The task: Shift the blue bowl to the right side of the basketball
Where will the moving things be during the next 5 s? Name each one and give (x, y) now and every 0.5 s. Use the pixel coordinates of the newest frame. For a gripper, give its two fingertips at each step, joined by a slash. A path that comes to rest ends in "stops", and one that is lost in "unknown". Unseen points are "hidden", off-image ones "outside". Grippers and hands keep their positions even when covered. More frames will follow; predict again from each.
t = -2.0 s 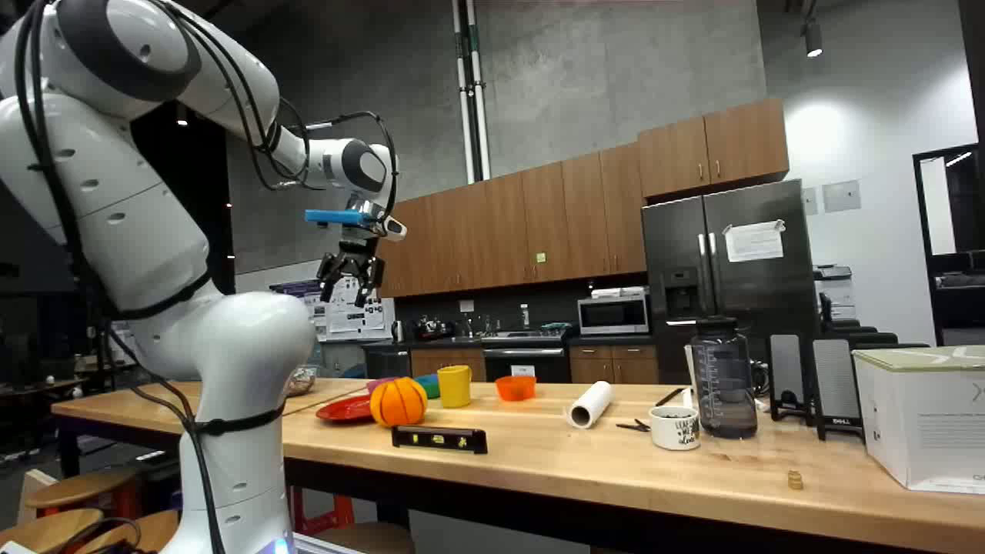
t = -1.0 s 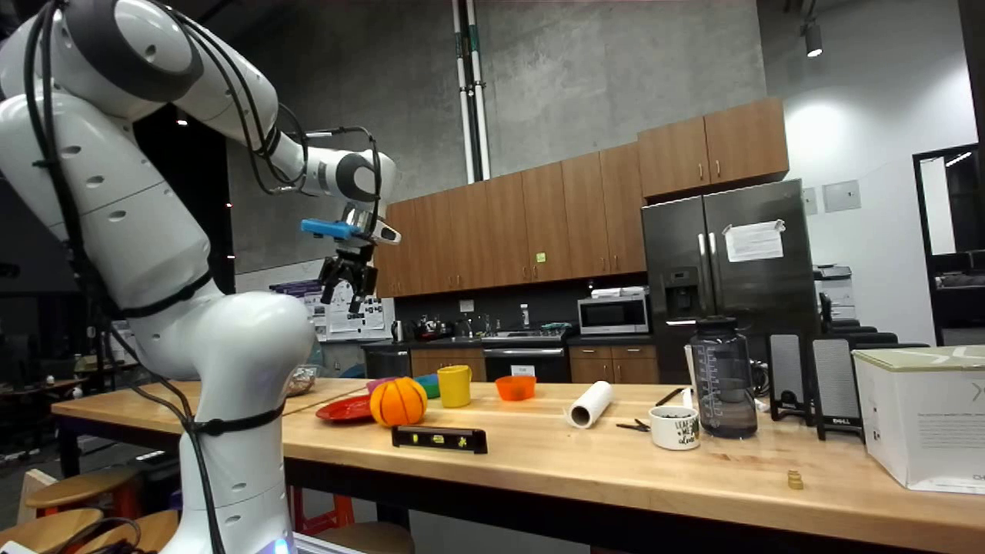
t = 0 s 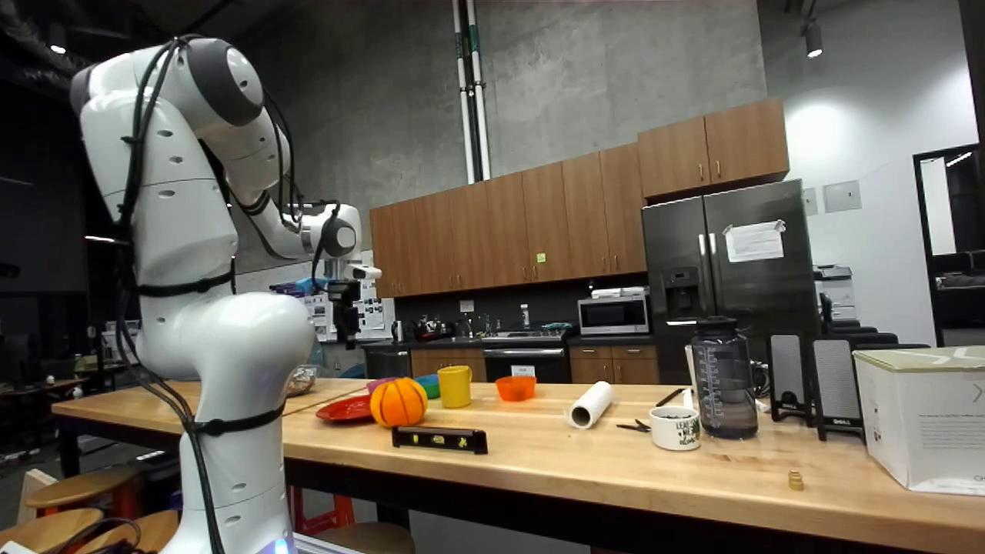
gripper: (352, 351)/(342, 345) (354, 367)/(352, 361) (354, 369)/(352, 362) (353, 369)/(352, 363) (371, 370)/(372, 362) (400, 376)/(401, 369) (412, 386)/(415, 379) (417, 393)/(421, 388) stops

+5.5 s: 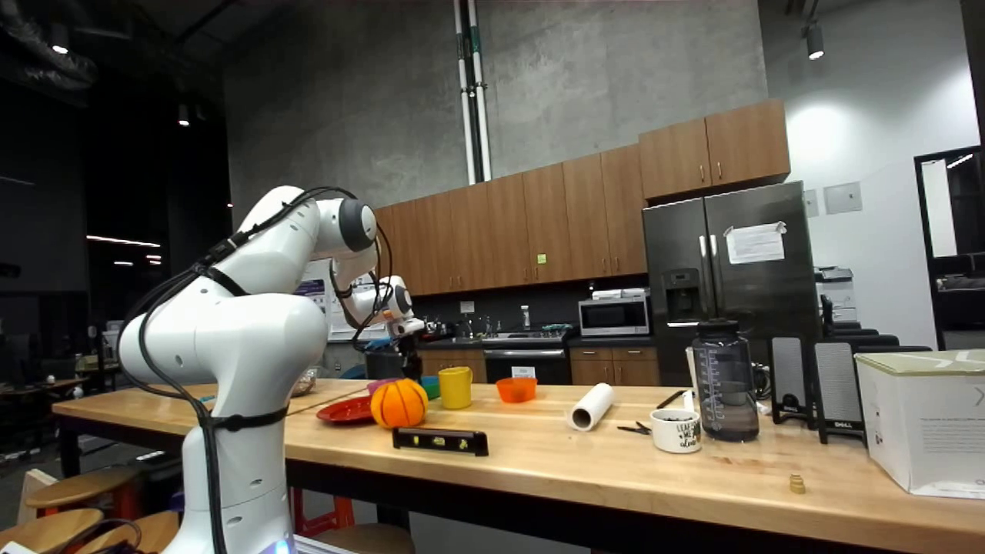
blue-green bowl: (426, 386) (426, 380) (424, 373) (422, 357) (431, 352) (445, 363) (447, 378) (448, 394) (449, 409) stops
gripper: (420, 391)/(421, 390) (419, 384)/(420, 384) (421, 374)/(421, 373) (417, 355)/(417, 355) (426, 352)/(427, 352) (437, 362)/(438, 362) (433, 381)/(435, 380) (432, 395)/(434, 394) (435, 409)/(437, 408) (431, 415)/(437, 412) (423, 402)/(440, 392)

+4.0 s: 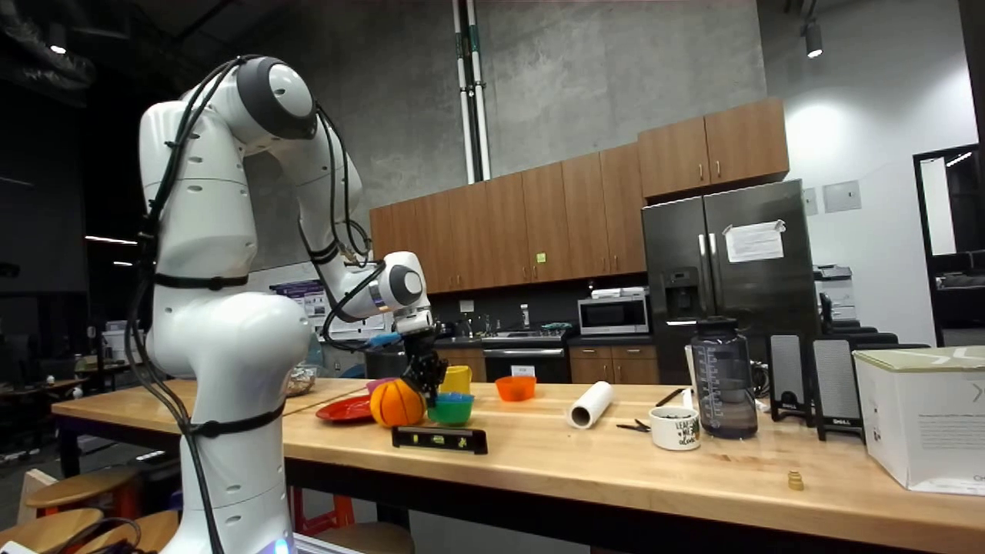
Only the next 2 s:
gripper: (435, 409)/(437, 408) (431, 415)/(437, 412) (423, 402)/(440, 392) (407, 376)/(424, 363) (393, 360)/(397, 350)

